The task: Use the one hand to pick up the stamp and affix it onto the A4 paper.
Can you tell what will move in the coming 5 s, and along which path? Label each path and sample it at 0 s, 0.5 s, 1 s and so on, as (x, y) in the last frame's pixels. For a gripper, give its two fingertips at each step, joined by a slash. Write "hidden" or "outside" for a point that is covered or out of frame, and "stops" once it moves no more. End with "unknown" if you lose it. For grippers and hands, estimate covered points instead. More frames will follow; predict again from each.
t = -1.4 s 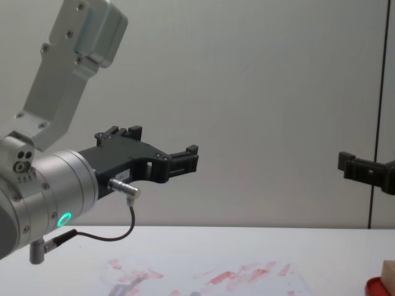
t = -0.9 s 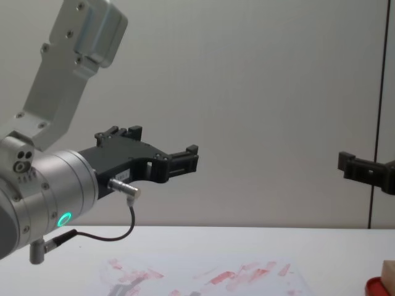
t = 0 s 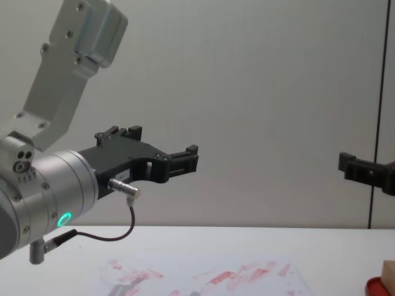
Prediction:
wooden block stamp: (390, 277) (390, 277) (390, 277) (390, 277) (390, 277) (387, 278) (373, 273) (350, 242) (327, 212) (272, 223) (245, 277)
right gripper: (343, 161)/(394, 149) (388, 181)/(394, 171) outside (370, 253)/(394, 244) (354, 272)/(394, 261) (356, 277)/(394, 268) (359, 271)/(384, 267) (336, 240)/(361, 236) (312, 209)/(338, 205) (259, 221)/(283, 216) (232, 279)/(257, 272)

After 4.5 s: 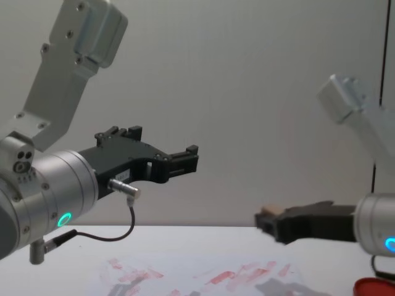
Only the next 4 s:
wooden block stamp: (272, 223) (245, 277) (244, 276) (243, 275) (275, 267) (316, 257) (357, 247) (373, 259) (382, 273)
right gripper: (259, 221)/(283, 216) (232, 279)/(257, 272) (231, 276)/(256, 270) (229, 274)/(255, 269) (260, 265)/(286, 260) (299, 255)/(326, 250) (338, 244)/(367, 239) (354, 256)/(382, 250) (362, 269)/(389, 263)

